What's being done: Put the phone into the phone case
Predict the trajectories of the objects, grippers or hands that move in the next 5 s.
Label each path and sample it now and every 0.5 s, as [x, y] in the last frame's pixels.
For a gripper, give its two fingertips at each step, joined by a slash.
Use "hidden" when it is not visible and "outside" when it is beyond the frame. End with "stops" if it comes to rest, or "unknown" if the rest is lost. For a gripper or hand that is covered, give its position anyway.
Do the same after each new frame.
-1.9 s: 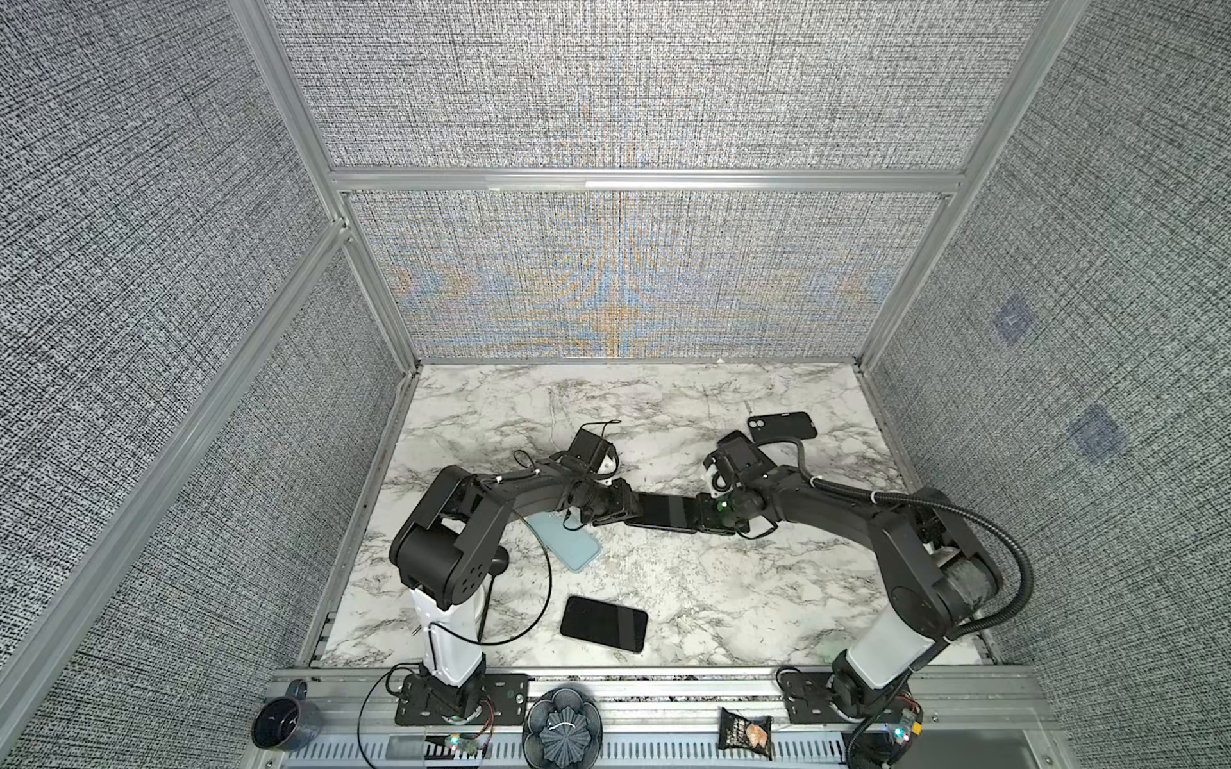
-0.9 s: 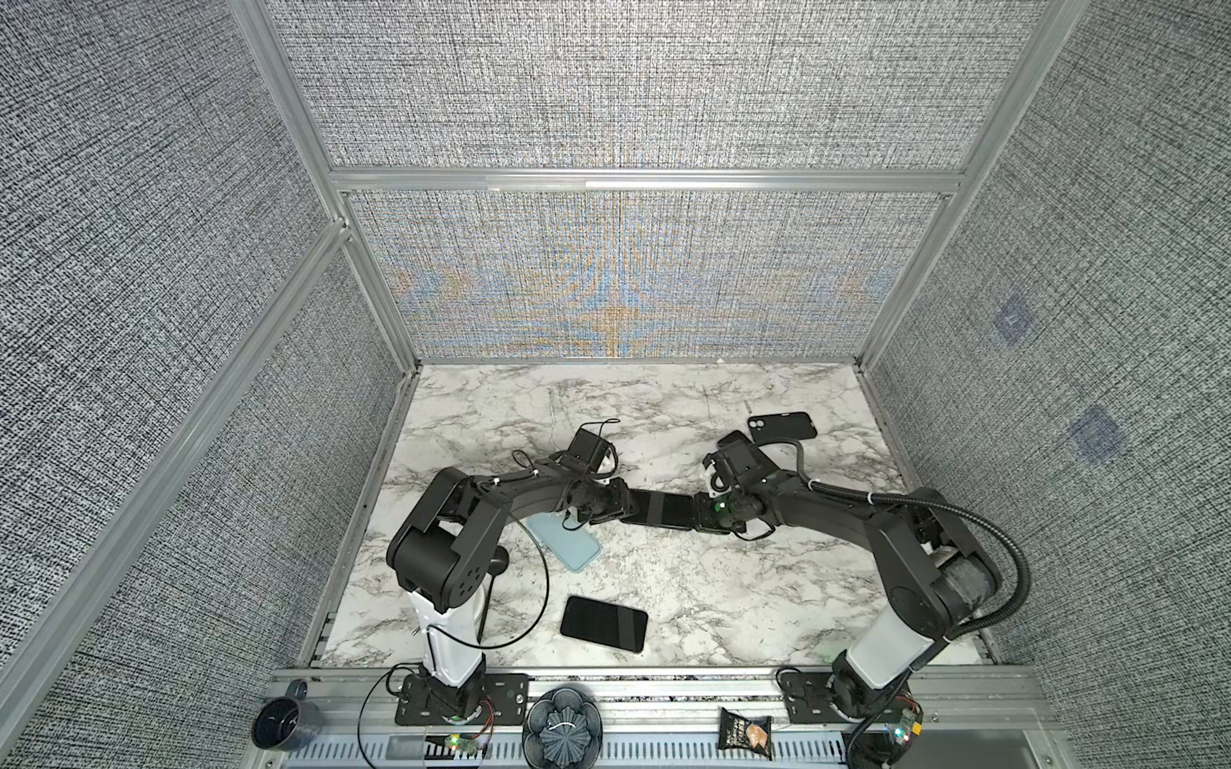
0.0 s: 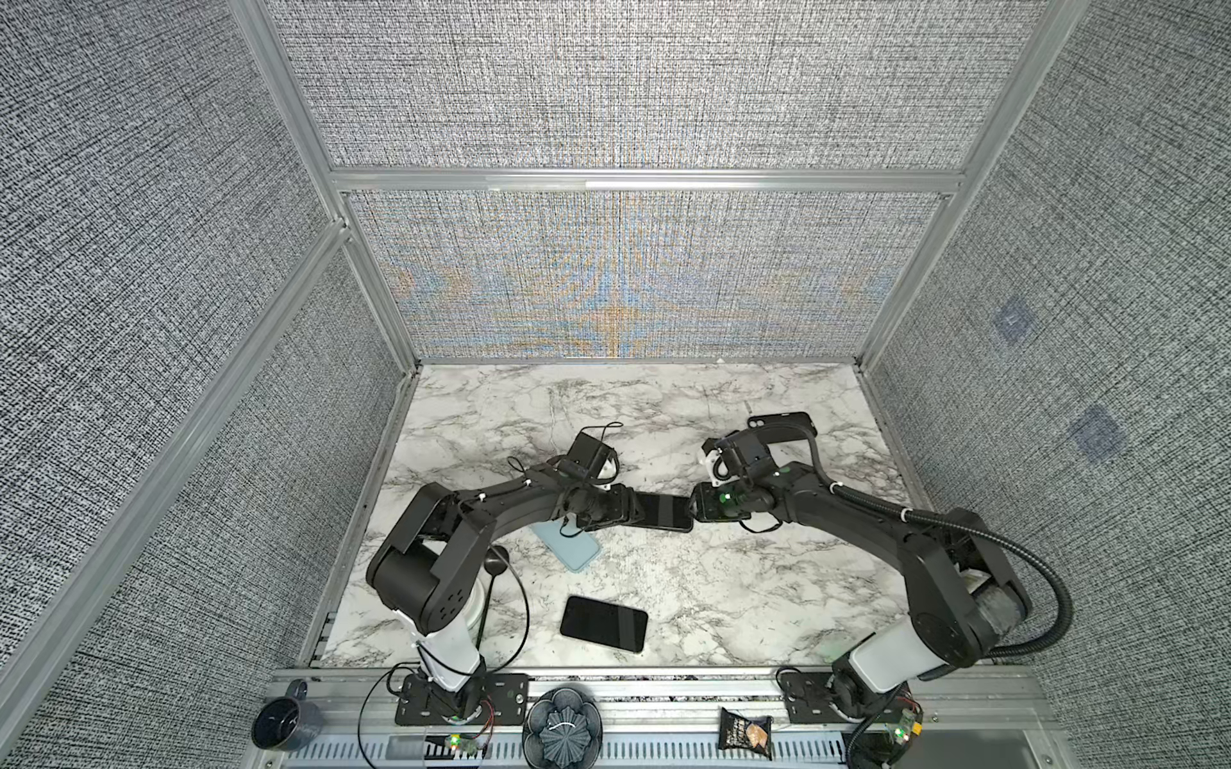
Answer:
robot's left gripper: [617, 521]/[643, 516] [628, 534]/[655, 528] [634, 524]/[659, 518] [639, 504]/[663, 499] [644, 495]/[667, 490] [648, 521]/[670, 516] [653, 532]/[668, 527] stops
robot's right gripper: [686, 509]/[701, 509] [675, 493]/[695, 492] [668, 492]/[688, 491] [678, 506]/[694, 506] [684, 528]/[696, 528] stops

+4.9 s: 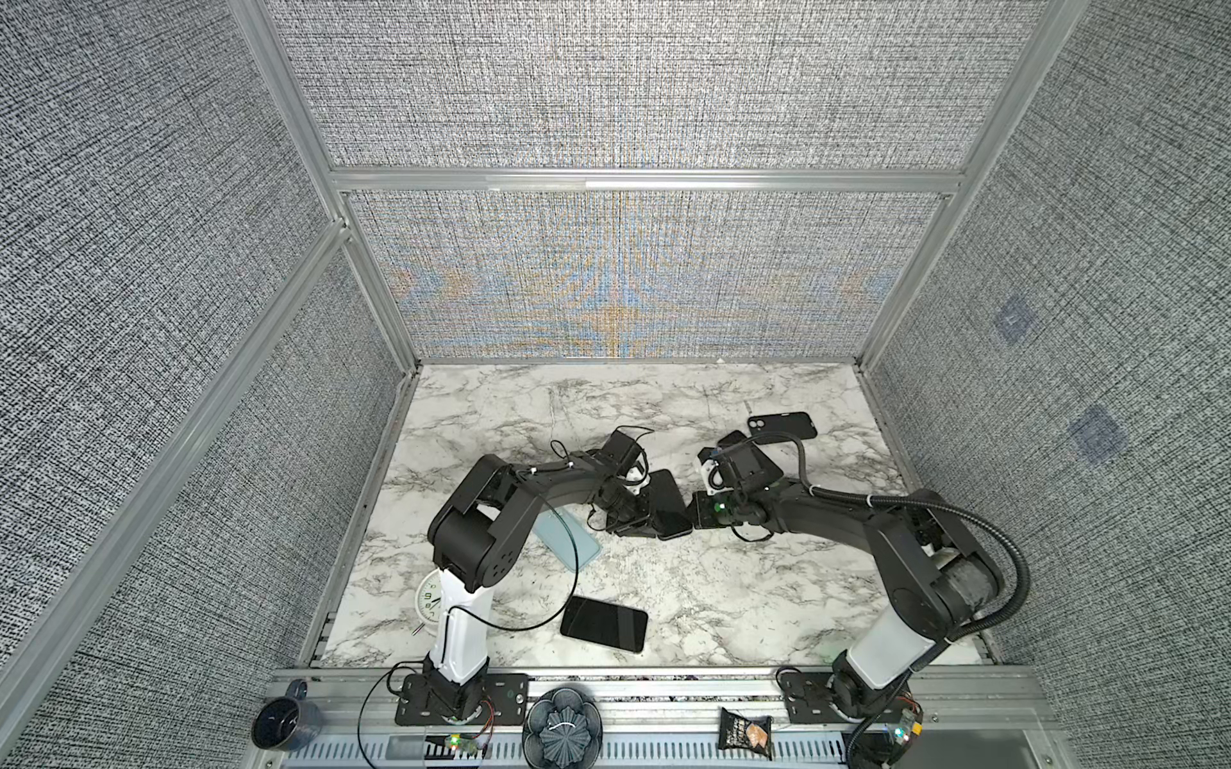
robot's left gripper: [655, 535]/[662, 533] [644, 526]/[658, 522] [650, 526]/[668, 518] [653, 526]/[671, 518] [654, 526]/[671, 518] [653, 526]/[669, 518] [638, 527]/[656, 519] [634, 529]/[652, 522] [627, 523]/[646, 516] [609, 529]/[636, 520] [609, 533]/[636, 524]
robot's right gripper: [686, 521]/[690, 521] [693, 522]/[698, 521] [691, 522]/[698, 522] [686, 525]/[693, 525] [687, 527]/[690, 527] [689, 526]/[692, 526] [688, 521]/[696, 520] [687, 526]/[696, 525] [684, 515]/[698, 513] [673, 546]/[702, 534] [674, 547]/[702, 531]

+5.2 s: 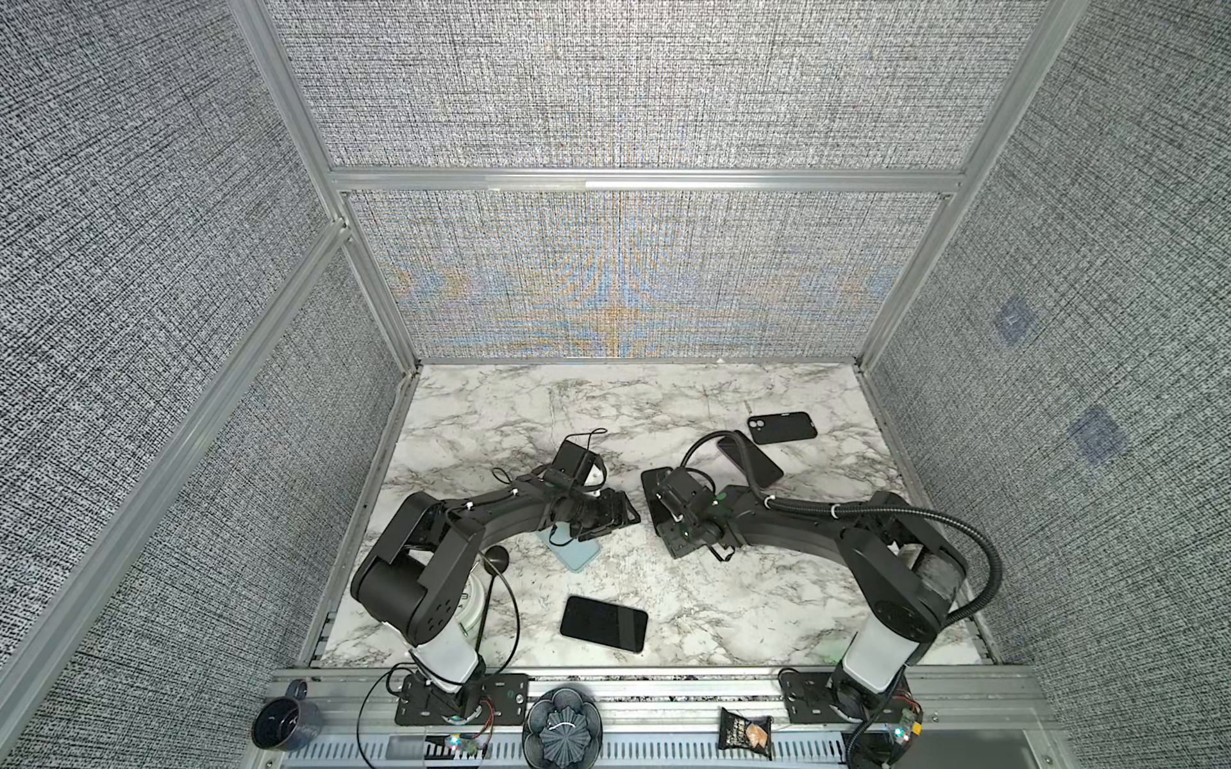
black phone in dark case: [662, 500] [662, 487] [662, 477] [663, 472] stops
robot's left gripper: [612, 529]/[639, 520] [613, 526]/[640, 516] [613, 524]/[639, 514] [613, 521]/[640, 511] [613, 518]/[640, 508] [613, 516]/[640, 506] [590, 525]/[620, 514] [540, 558]/[577, 542] [528, 568]/[570, 544] stops
robot's right gripper: [670, 538]/[698, 524] [668, 520]/[693, 509] [663, 512]/[687, 503] [663, 505]/[686, 497] [664, 498]/[687, 491] [666, 496]/[689, 488] [652, 542]/[675, 520] [622, 651]/[628, 606] [612, 654]/[617, 605] stops

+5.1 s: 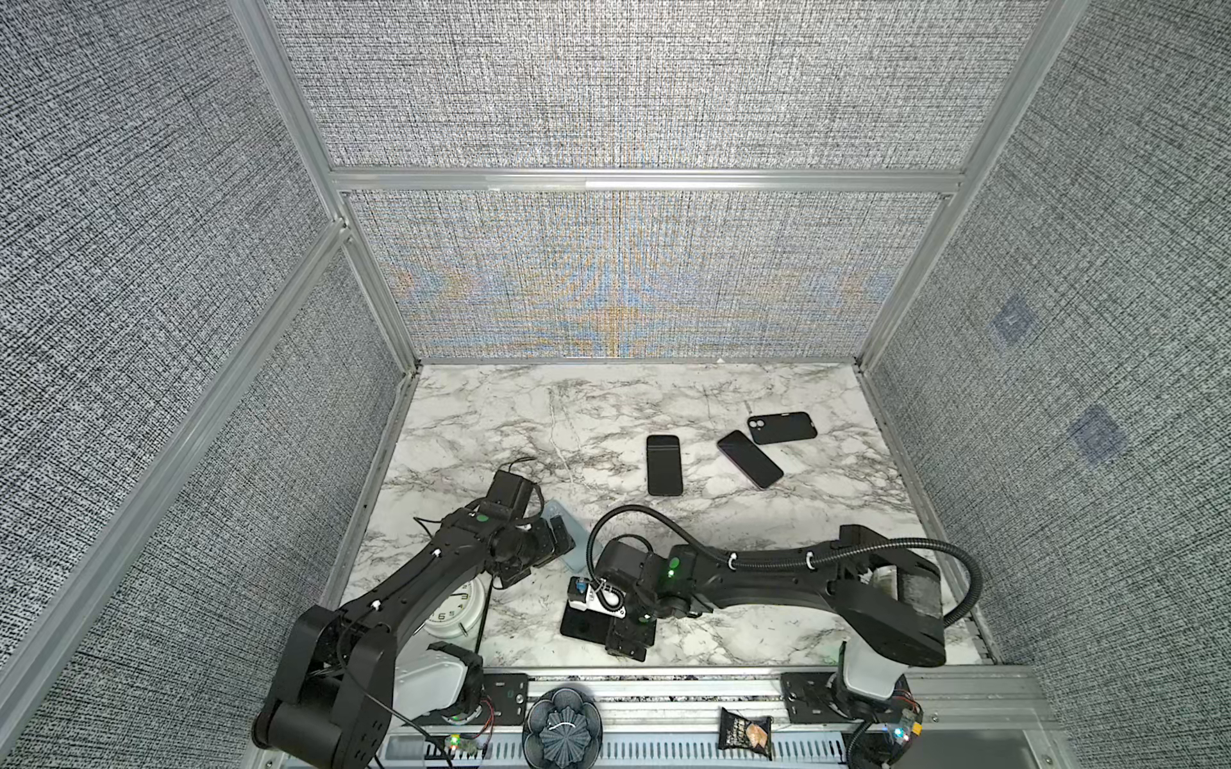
black phone: [604, 623] [604, 623] [606, 623] [606, 622] [610, 614] [623, 606] [622, 597] [622, 587] [621, 579] stops
robot's left gripper: [531, 570]/[572, 545] [529, 567]/[569, 541] [531, 565]/[571, 539] [529, 565]/[569, 539] [532, 569]/[572, 542] [549, 574]/[582, 550] [571, 582]/[593, 561] [586, 585]/[600, 572] [588, 585]/[603, 570] [588, 580]/[595, 573] [588, 569]/[592, 565]
robot's right gripper: [611, 652]/[619, 603] [615, 654]/[623, 605] [621, 648]/[631, 599] [617, 648]/[626, 598] [621, 636]/[631, 597] [629, 623]/[641, 589] [634, 613]/[649, 581] [631, 607]/[647, 577] [627, 604]/[644, 574] stops

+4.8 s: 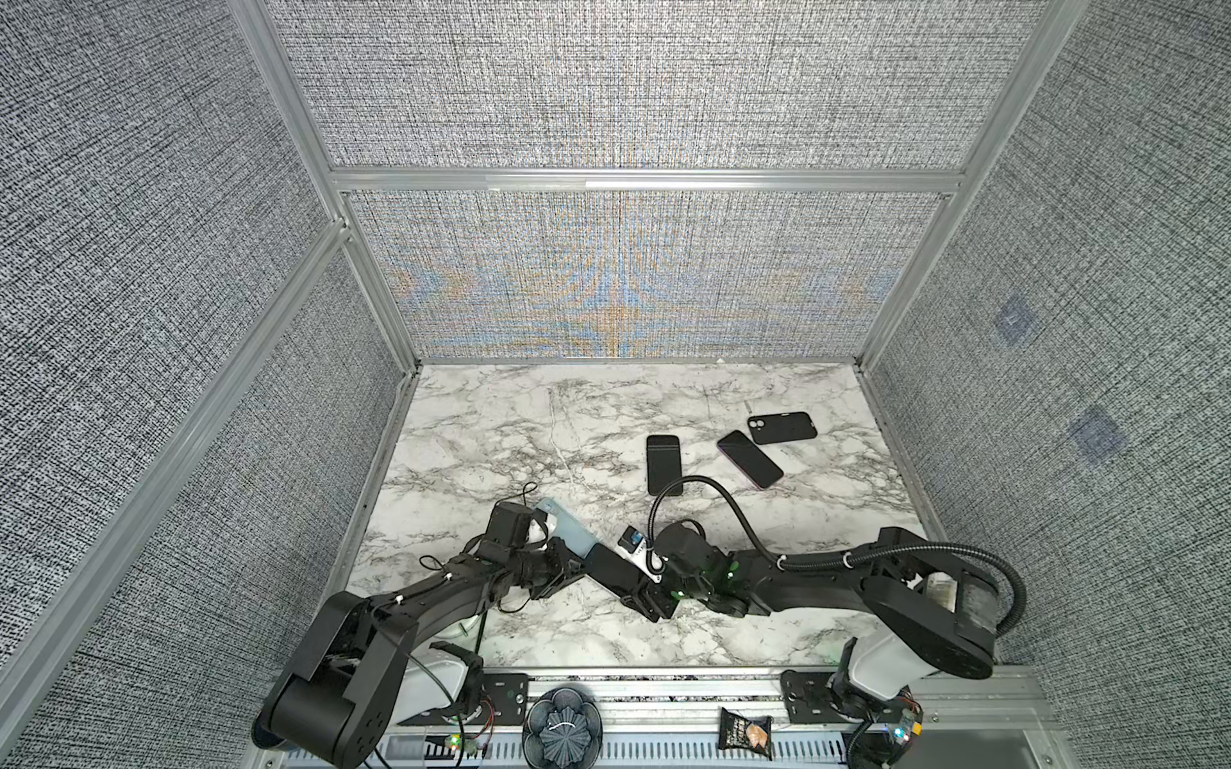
black phone: [617, 573] [621, 565] [627, 531] [639, 496] [642, 483] [642, 481] [646, 483] [648, 491] [644, 512] [639, 527] [639, 529]
robot's left gripper: [588, 572]/[592, 568] [593, 556]/[595, 554] [597, 516]/[599, 515] [604, 488]/[605, 486] [608, 477]/[608, 475] [607, 477]/[607, 475] [607, 480]/[607, 477] [544, 486]/[576, 464] [517, 508]/[553, 485] [526, 514]/[559, 493] [537, 531]/[568, 510]
robot's right gripper: [623, 602]/[640, 573] [627, 598]/[649, 562] [654, 551]/[685, 538] [676, 513]/[691, 530] [670, 496]/[674, 515] [673, 487]/[673, 494] [676, 487]/[676, 489] [686, 493]/[686, 495] [674, 508]/[675, 510] [666, 520]/[668, 521] [667, 523]/[669, 524]

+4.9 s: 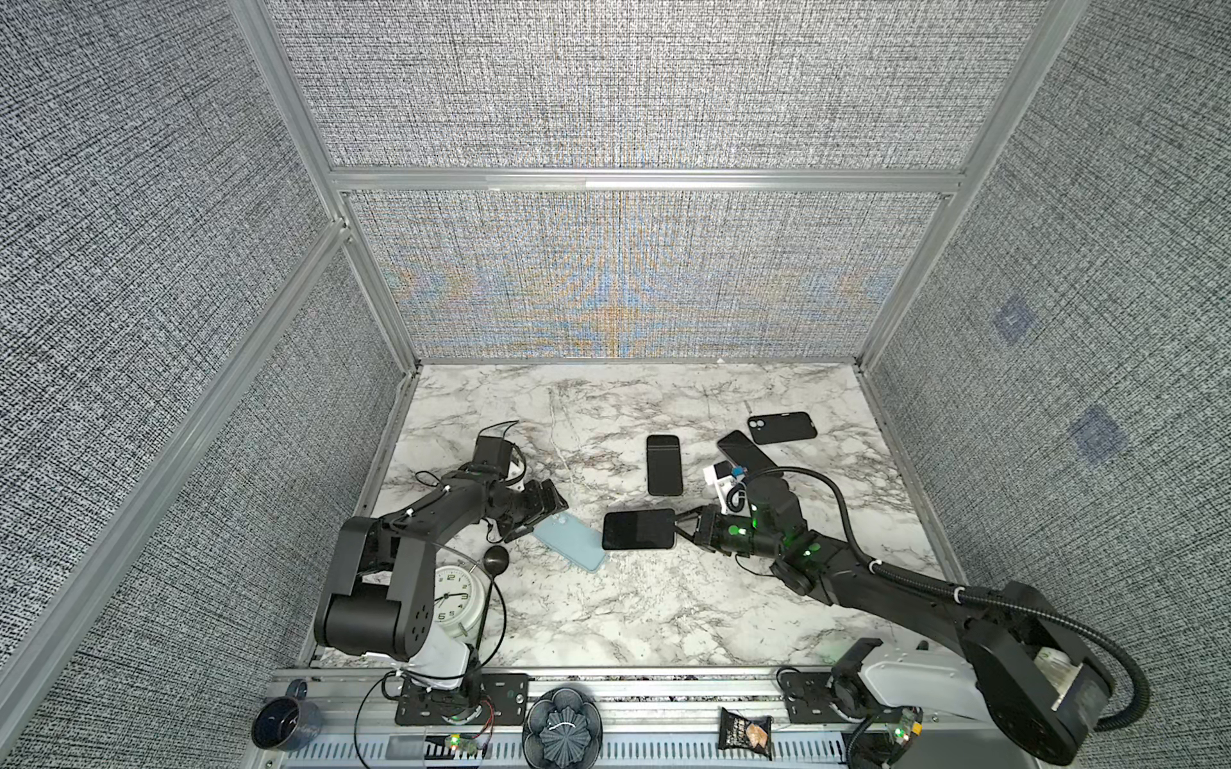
black phone: [639, 529] [642, 530] [642, 531] [642, 533] [641, 537] [636, 541] [630, 541] [624, 540] [620, 537] stops
light blue phone case: [569, 538] [587, 543] [589, 543] [594, 544] [605, 547] [611, 548] [612, 548] [612, 547] [612, 543] stops
robot's left gripper: [534, 527]/[566, 507] [551, 547]/[581, 524] [546, 531]/[578, 509] [554, 532]/[585, 513] [572, 544]/[601, 525] stops
robot's right gripper: [666, 522]/[668, 523] [669, 522]/[671, 523] [670, 522]/[672, 523] [669, 525]/[671, 526] [668, 527]/[670, 528] [663, 527]/[665, 528] [654, 531]/[656, 532] [655, 532]/[656, 534] [651, 534]/[653, 536] [644, 532]/[646, 534] [643, 525]/[645, 526]

